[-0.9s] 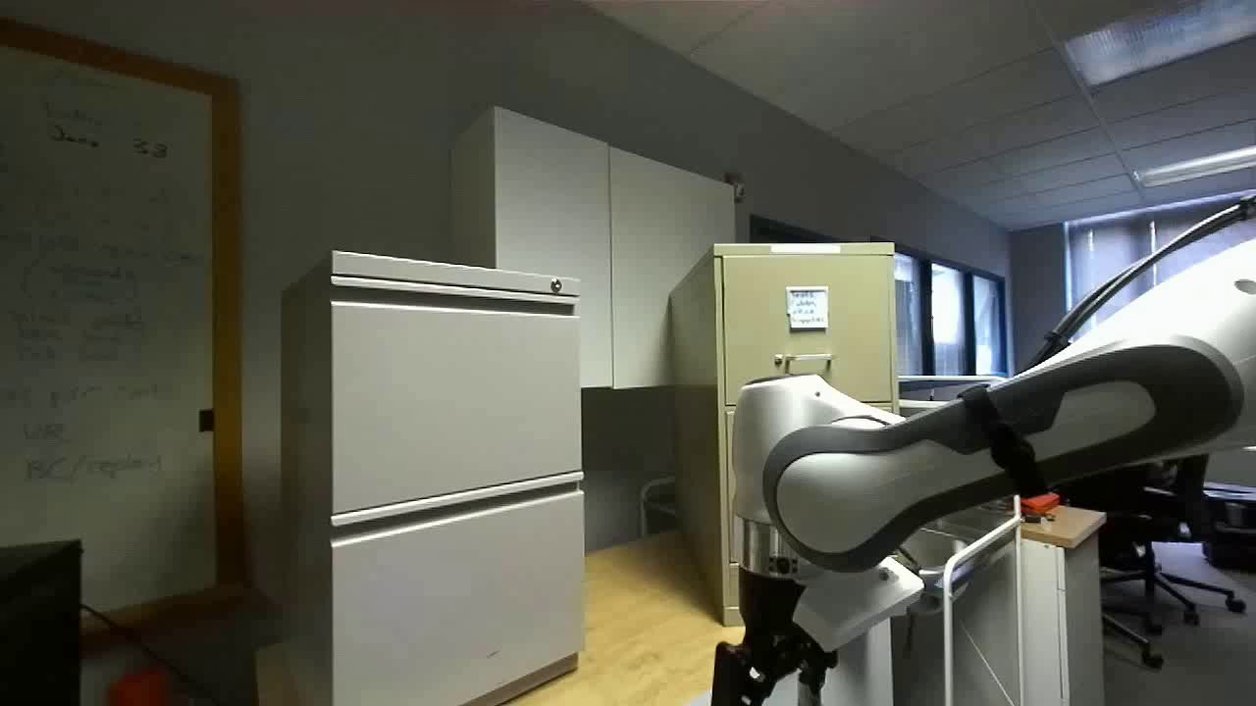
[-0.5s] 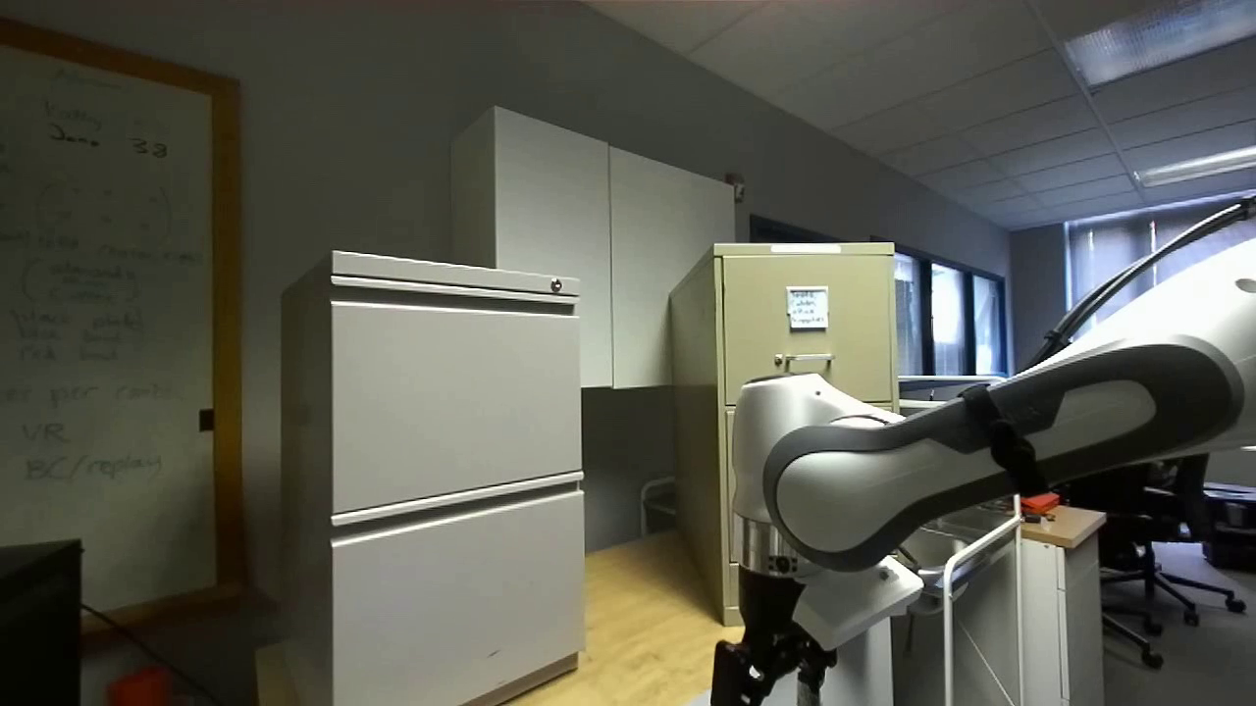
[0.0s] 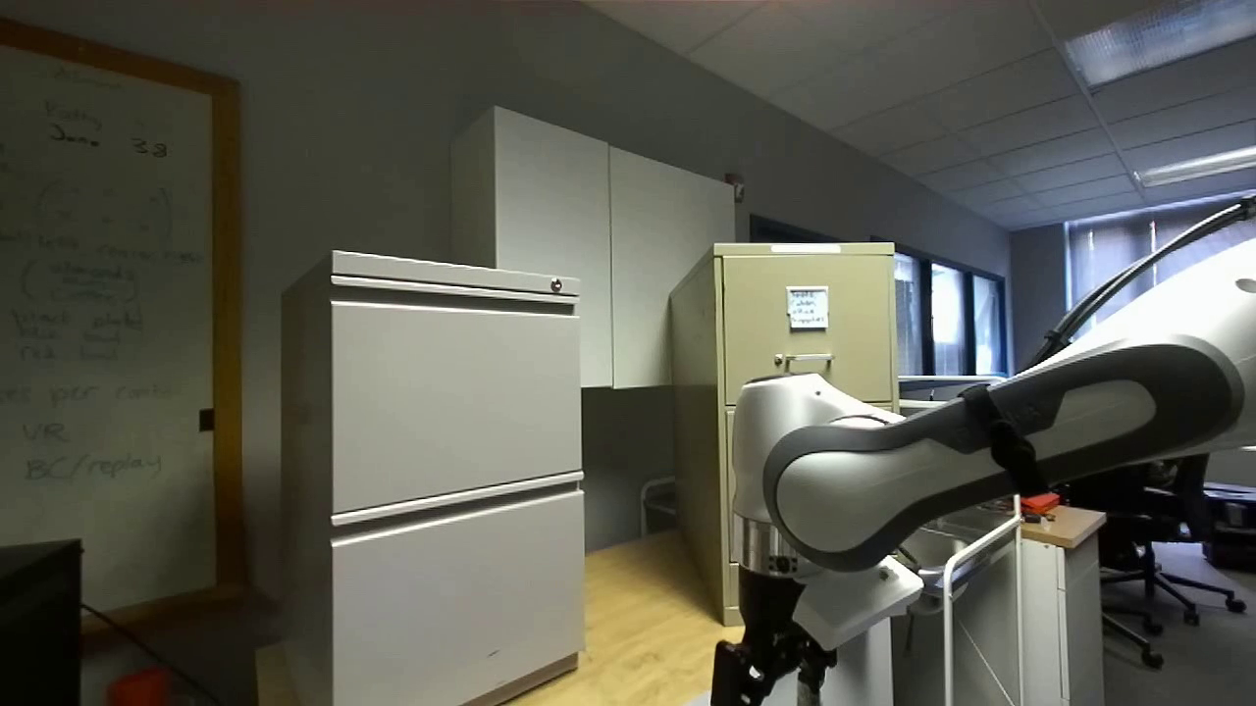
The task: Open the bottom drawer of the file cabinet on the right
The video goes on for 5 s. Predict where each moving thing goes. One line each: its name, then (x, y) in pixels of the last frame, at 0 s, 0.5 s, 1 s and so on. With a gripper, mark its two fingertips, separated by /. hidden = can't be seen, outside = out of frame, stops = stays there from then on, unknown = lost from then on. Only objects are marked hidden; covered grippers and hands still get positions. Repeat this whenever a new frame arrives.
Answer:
gripper: outside outside (819, 664)/(761, 680) (844, 619)/(786, 611) (863, 586)/(813, 554) (866, 553)/(827, 511) (865, 536)/(830, 492) (862, 548)/(827, 503) (887, 561)/(852, 516) (879, 526)/(847, 484) (841, 513)/(810, 475)

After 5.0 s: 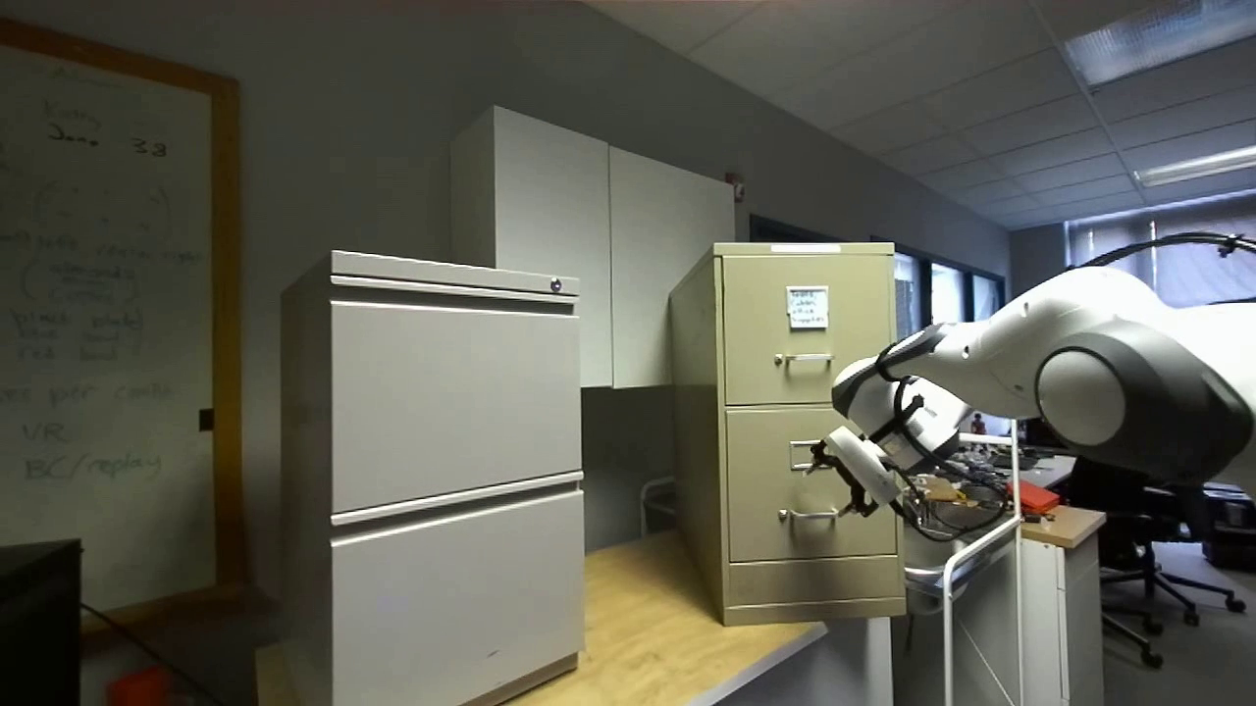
beige file cabinet drawer: (813, 484) (813, 484) (813, 484) (813, 484) (814, 485) (822, 493) (831, 501) (846, 513) (863, 528) (873, 533) (873, 533)
gripper: (841, 513)/(810, 475) (833, 540)/(800, 506) (839, 555)/(806, 524) (822, 536)/(807, 522) (814, 529)/(809, 523) (818, 534)/(815, 530) (834, 547)/(830, 543) (858, 567)/(854, 562) (888, 590)/(884, 584) (917, 619)/(896, 594) (970, 639)/(918, 583)

